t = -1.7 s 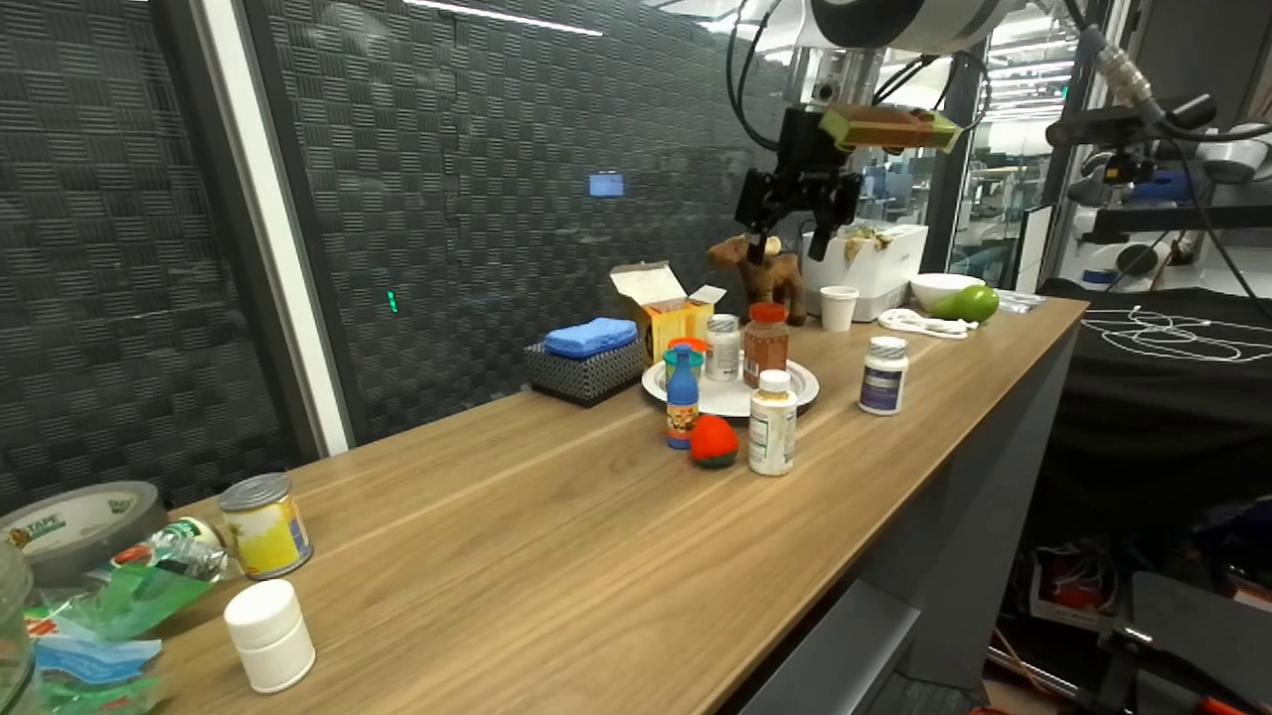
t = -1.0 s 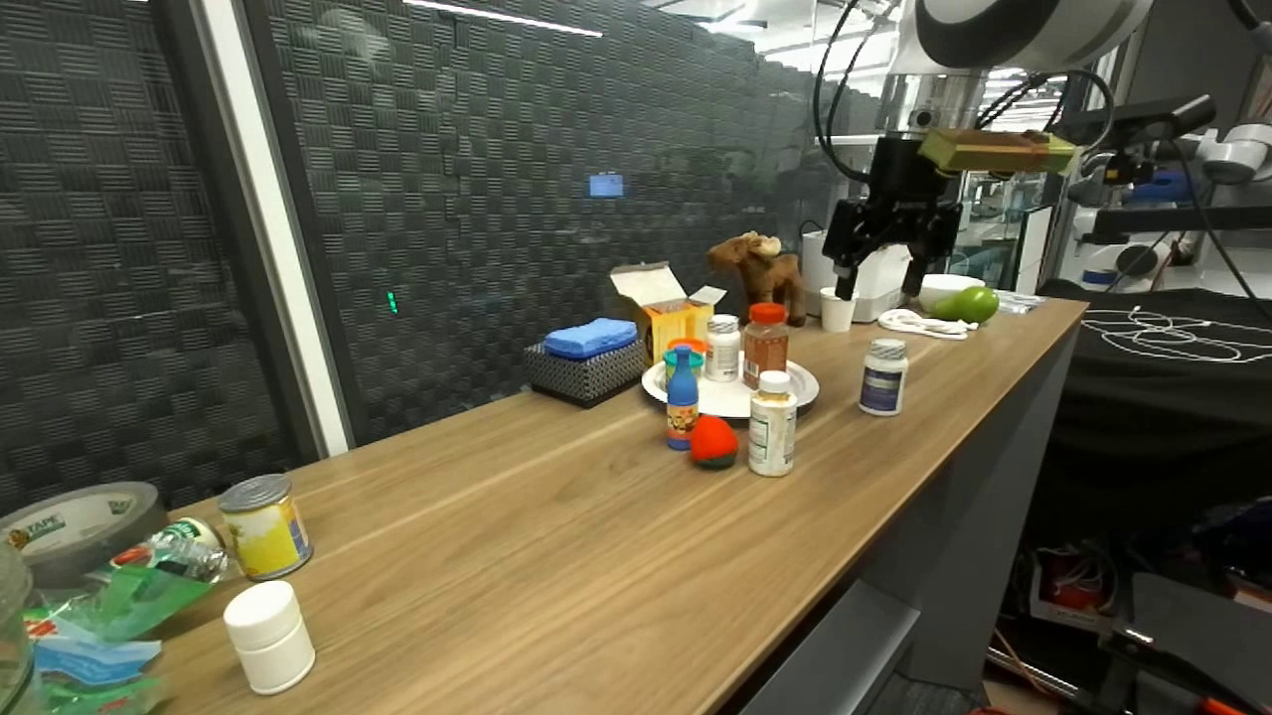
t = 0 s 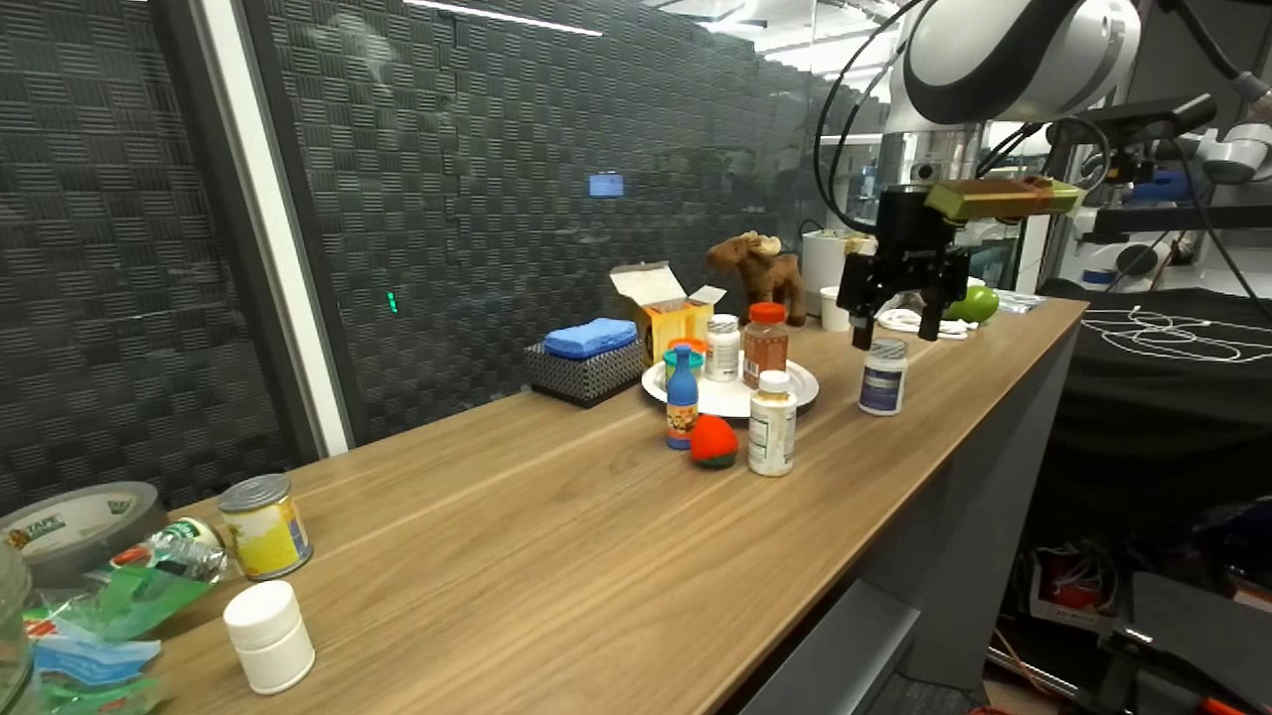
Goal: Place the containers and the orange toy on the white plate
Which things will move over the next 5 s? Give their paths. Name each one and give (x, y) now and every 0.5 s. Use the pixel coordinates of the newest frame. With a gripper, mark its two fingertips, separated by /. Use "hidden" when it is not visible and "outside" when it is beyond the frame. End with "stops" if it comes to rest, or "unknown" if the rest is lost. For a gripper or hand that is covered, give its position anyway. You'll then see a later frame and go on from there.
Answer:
white bottle with purple label: (882, 375) (882, 375) (859, 366) (824, 352) (796, 346) (783, 362) (776, 369) (769, 371) stops
gripper: (925, 341)/(864, 350) (906, 350)/(867, 356) (900, 329)/(872, 335) (840, 288)/(812, 294) (811, 321)/(784, 328) (793, 335)/(767, 342) (789, 344)/(764, 352) (788, 345)/(759, 355) (809, 301)/(756, 317) (802, 304)/(743, 317) (798, 353)/(739, 372)

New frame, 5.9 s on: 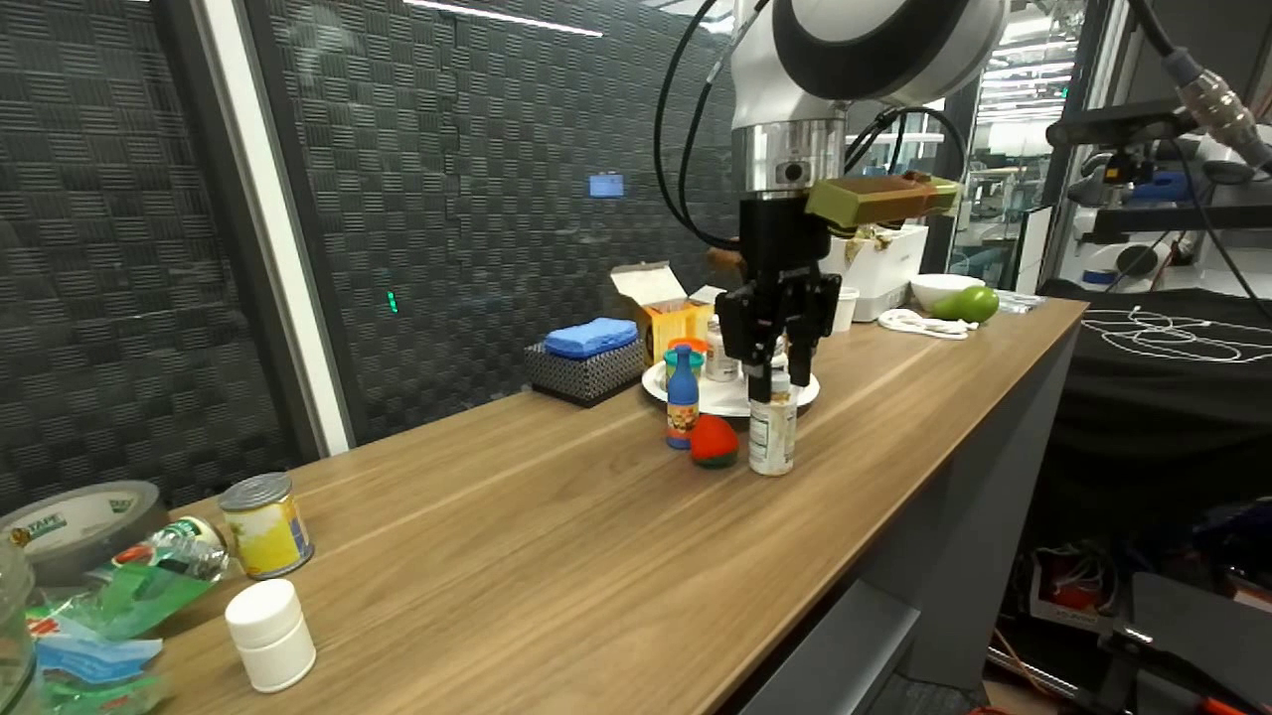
tall white supplement bottle: (771, 423) (766, 398) (741, 332) (735, 330) (726, 332) (723, 341) (726, 353) stops
gripper: (798, 383)/(760, 399) (784, 374)/(765, 383) (753, 292)/(734, 299) (751, 304)/(732, 311) (742, 303)/(723, 309) (734, 317)/(715, 321) (740, 328)/(722, 333) (745, 303)/(703, 312) (720, 256)/(654, 261) (706, 308)/(637, 317) (713, 332)/(644, 344)

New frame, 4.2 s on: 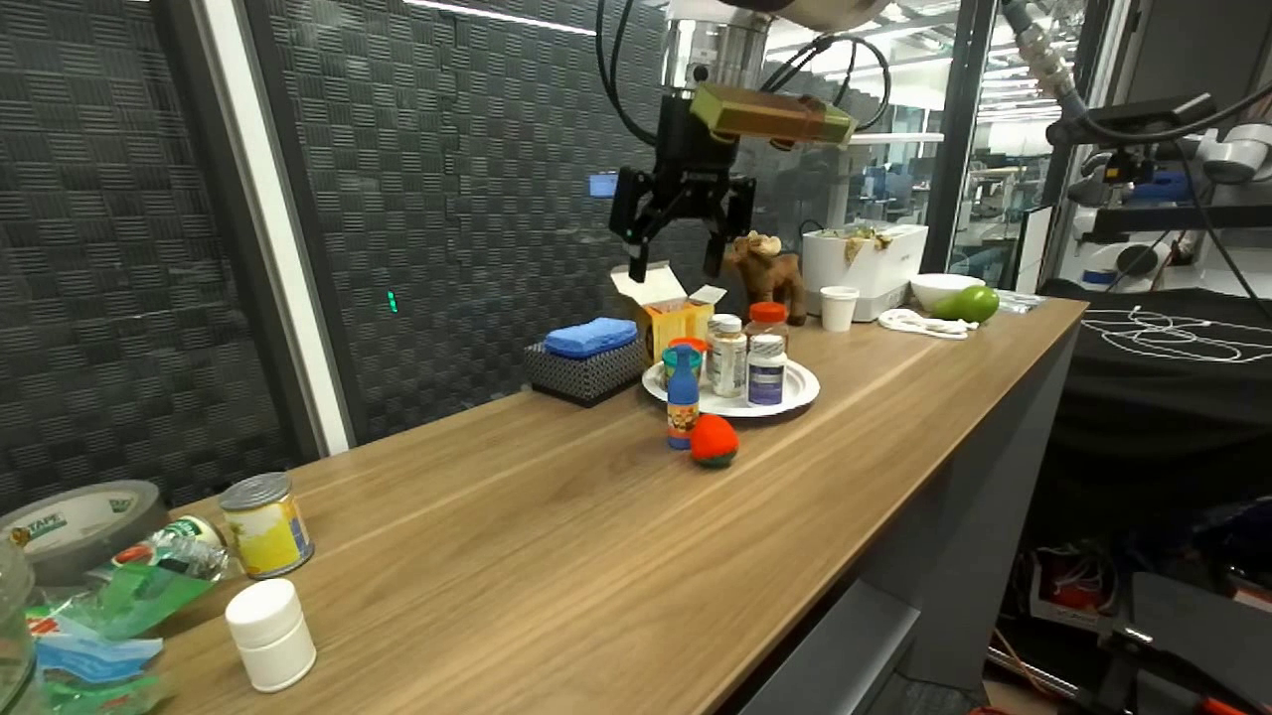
blue toy bottle: (682, 401) (682, 401) (682, 401) (683, 399) (688, 387) (708, 352) (737, 352) (745, 365) (744, 367) (732, 367) (719, 369)
gripper: (708, 276)/(640, 281) (708, 320)/(639, 330) (716, 339)/(648, 352) (705, 359)/(665, 367) (699, 343)/(684, 346) (717, 309)/(702, 312) (745, 313)/(731, 316) (751, 327)/(738, 331) (755, 334)/(737, 340) (762, 299)/(707, 314) (759, 273)/(690, 292)

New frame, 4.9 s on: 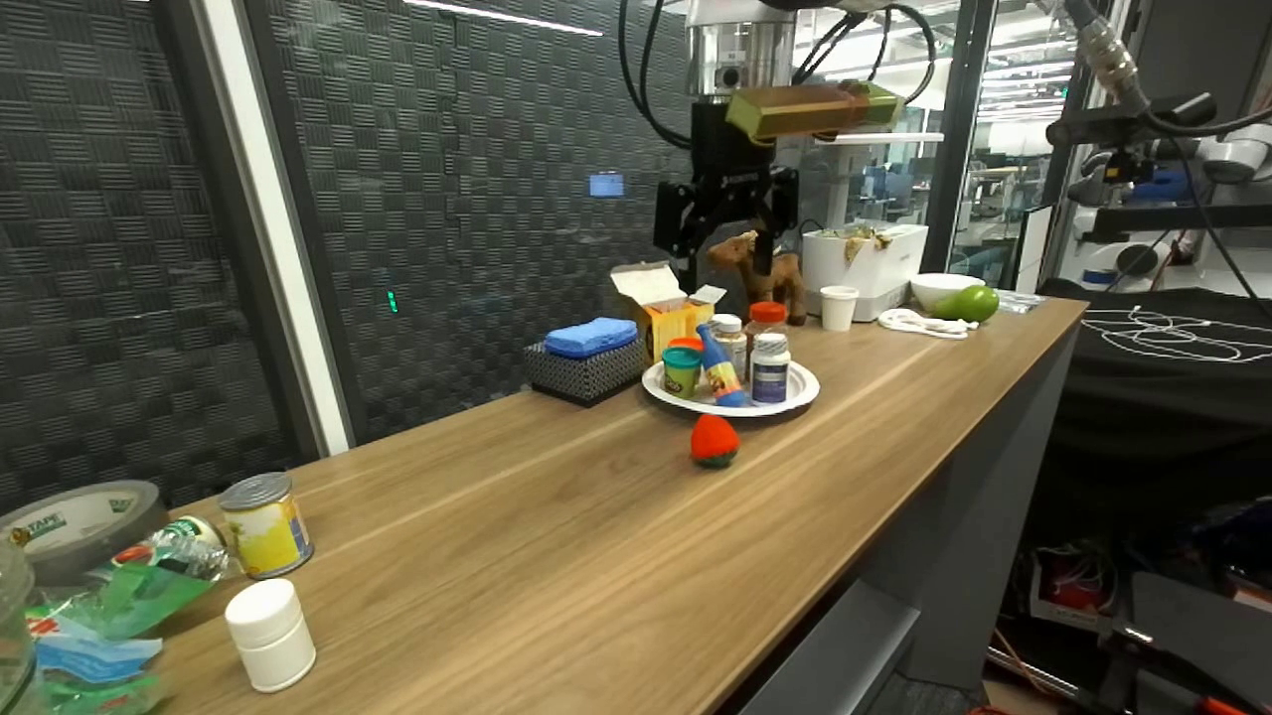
orange-red plush strawberry toy: (713, 441) (713, 441) (713, 441) (713, 441) (713, 441) (718, 445) (748, 462) (844, 459) (814, 438) stops
gripper: (759, 274)/(691, 292) (760, 282)/(690, 302) (746, 358)/(678, 381) (745, 412)/(681, 441) (746, 416)/(685, 446) (727, 432)/(677, 459) (703, 431)/(687, 440) (711, 391)/(690, 403) (750, 345)/(701, 373) (812, 347)/(752, 372) (831, 392)/(771, 421)

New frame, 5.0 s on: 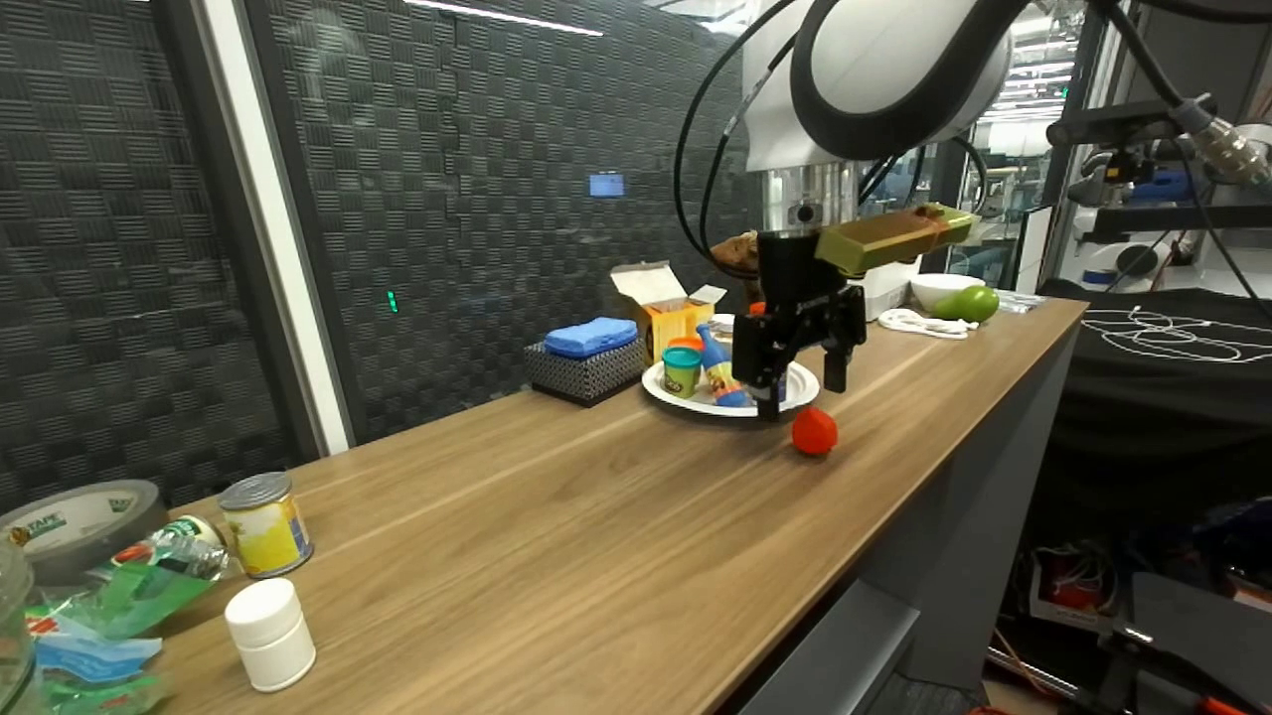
orange-red plush strawberry toy: (813, 433) (815, 434) (816, 435) (814, 431) (762, 397) (702, 379) (679, 378) (681, 387) (695, 384) stops
gripper: (831, 392)/(771, 421) (839, 412)/(780, 443) (839, 423)/(782, 452) (823, 434)/(793, 450) (785, 399)/(753, 413) (705, 377)/(675, 389) (684, 377)/(655, 388) (686, 386)/(661, 399) (700, 380)/(681, 397) (708, 366)/(688, 393) (707, 350)/(681, 389)

